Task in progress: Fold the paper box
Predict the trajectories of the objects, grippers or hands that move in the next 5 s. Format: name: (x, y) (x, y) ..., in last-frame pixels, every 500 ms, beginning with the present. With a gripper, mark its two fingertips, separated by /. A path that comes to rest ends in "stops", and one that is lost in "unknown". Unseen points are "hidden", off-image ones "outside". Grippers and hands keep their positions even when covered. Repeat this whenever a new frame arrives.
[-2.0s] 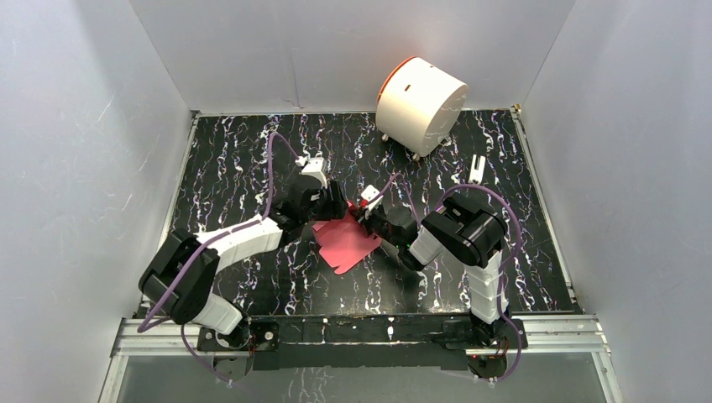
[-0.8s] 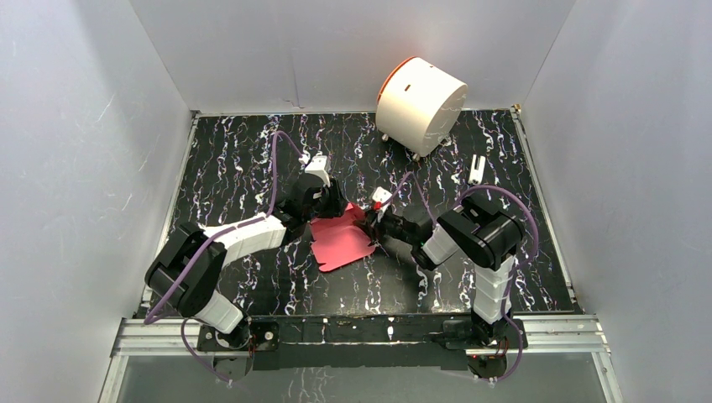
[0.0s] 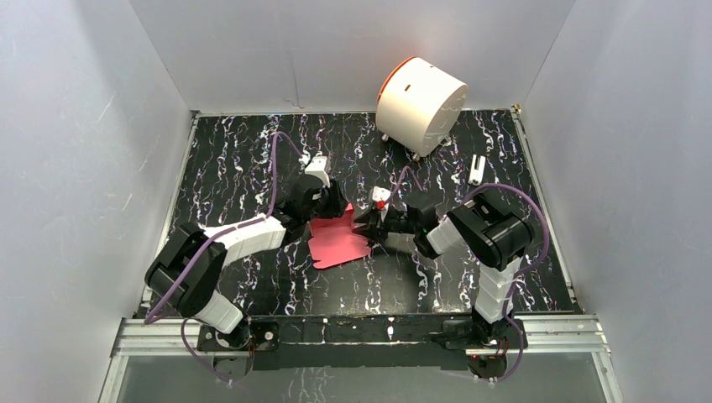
robot's right gripper: (352, 229)/(354, 220) (356, 218)/(356, 218) (353, 217)/(356, 209) (350, 218)/(353, 211) (348, 215)/(349, 211) (345, 214)/(347, 210) (344, 213)/(345, 211) (343, 209)/(344, 208) stops

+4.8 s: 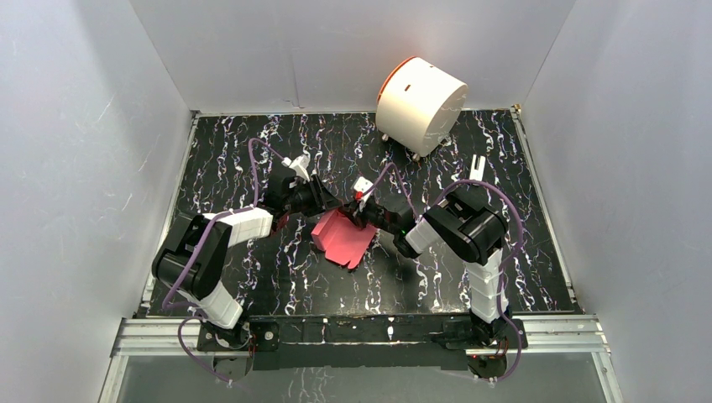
pink paper box: (344, 237) (343, 236) (344, 236) (346, 237) (350, 236) (357, 233) (358, 233) (357, 232) (354, 229) (357, 225) (359, 223)
robot's left gripper: (336, 206)/(342, 204) (335, 205)/(341, 202) (336, 206)/(342, 203) (337, 207)/(343, 203) (337, 208)/(343, 204) (326, 215)/(339, 209) (330, 216)/(348, 212) (337, 219)/(346, 218) (333, 224)/(339, 222) (331, 226)/(342, 222) (310, 206)/(331, 204)
robot's right gripper: (338, 208)/(340, 205) (339, 205)/(341, 203) (342, 203)/(343, 202) (341, 204)/(343, 202) (342, 206)/(347, 202) (351, 210)/(366, 196) (374, 209)/(401, 198) (381, 218)/(409, 211) (368, 216)/(392, 215) (371, 217)/(373, 217) (364, 201)/(364, 201)

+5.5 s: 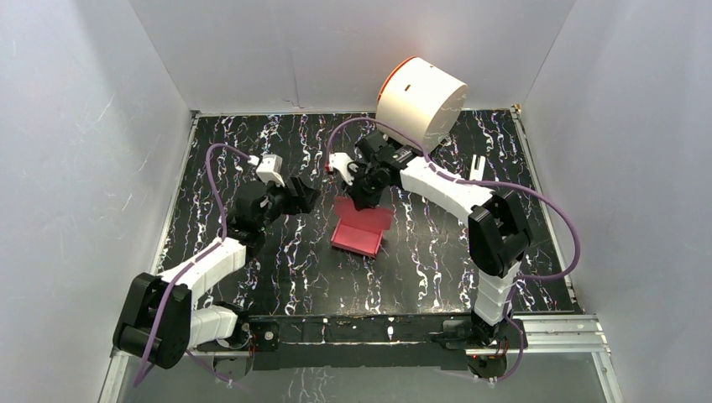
robot's left gripper: (298, 190)/(319, 191) (308, 191)/(327, 202) (321, 190)/(334, 207) (331, 197)/(338, 209) (335, 203)/(338, 210) (337, 202)/(341, 210) (340, 204)/(343, 210) (345, 208)/(345, 209) (339, 200)/(340, 201) (332, 198)/(333, 198) (330, 198)/(333, 199)
robot's right gripper: (357, 208)/(357, 208) (364, 214)/(371, 200) (384, 223)/(399, 207) (382, 214)/(389, 208) (384, 219)/(388, 214) (384, 219)/(389, 213) (386, 221)/(391, 217) (392, 220)/(392, 220) (387, 206)/(387, 206) (378, 198)/(378, 198) (375, 197)/(377, 196)

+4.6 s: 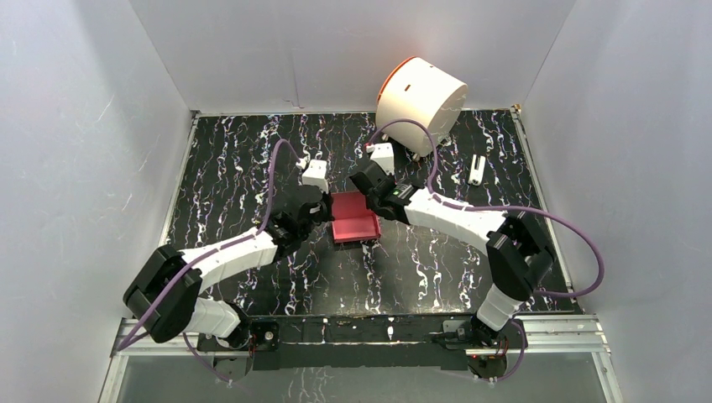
pink paper box: (354, 217) (354, 217) (355, 217) (355, 216) (354, 215) (354, 215) (353, 212) (351, 206) (344, 208) (339, 211) (340, 214)
robot's left gripper: (332, 198)/(333, 198) (330, 199)/(335, 199) (318, 186)/(334, 193) (315, 204)/(329, 213) (319, 205)/(328, 212) (327, 205)/(331, 208) (328, 204)/(330, 205) (328, 202)/(330, 203) (324, 198)/(326, 198) (322, 201)/(324, 200) (324, 207)/(327, 207)
robot's right gripper: (378, 196)/(378, 196) (373, 199)/(378, 198) (374, 196)/(392, 187) (382, 208)/(393, 193) (377, 210)/(382, 201) (375, 202)/(377, 199) (375, 201)/(376, 200) (373, 198)/(373, 198) (366, 199)/(366, 199) stops

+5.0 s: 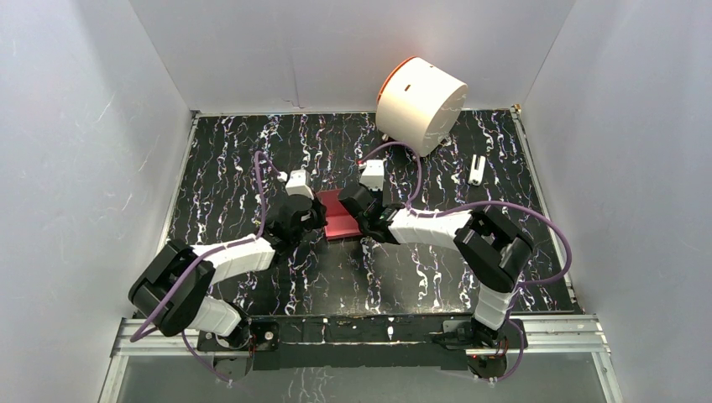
pink paper box: (339, 214) (342, 219) (347, 228) (353, 236) (354, 233) (354, 233) (354, 232) (353, 228) (346, 221) (338, 222) (332, 227)
robot's left gripper: (324, 207)/(326, 206) (326, 214)/(328, 214) (328, 218)/(335, 218) (316, 219)/(334, 218) (310, 228)/(329, 223) (313, 230)/(331, 229) (322, 233)/(333, 234) (327, 233)/(329, 233) (322, 215)/(324, 215) (318, 212)/(320, 212) (315, 218)/(316, 217)
robot's right gripper: (365, 200)/(365, 200) (366, 204)/(366, 204) (363, 216)/(373, 216) (354, 218)/(380, 213) (375, 195)/(397, 187) (373, 210)/(383, 193) (369, 211)/(373, 200) (366, 207)/(366, 207) (366, 208)/(366, 208) (359, 212)/(359, 212) (355, 216)/(355, 216)

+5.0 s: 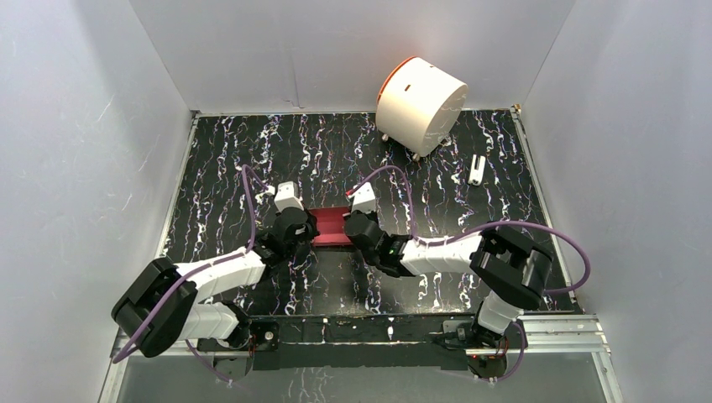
robot's left gripper: (315, 218)/(316, 218) (315, 222)/(317, 221) (316, 230)/(318, 230) (316, 244)/(318, 244) (305, 238)/(318, 236) (278, 216)/(301, 206) (288, 217)/(307, 203) (302, 221)/(316, 207) (305, 220)/(317, 207) (306, 211)/(318, 199) (290, 210)/(312, 201)
robot's right gripper: (355, 216)/(355, 216) (356, 217)/(356, 217) (356, 225)/(356, 225) (354, 244)/(368, 240) (356, 227)/(377, 216) (346, 186)/(367, 180) (338, 201)/(356, 201) (336, 207)/(349, 210) (338, 207)/(346, 209) (339, 201)/(346, 200) (337, 211)/(349, 204)

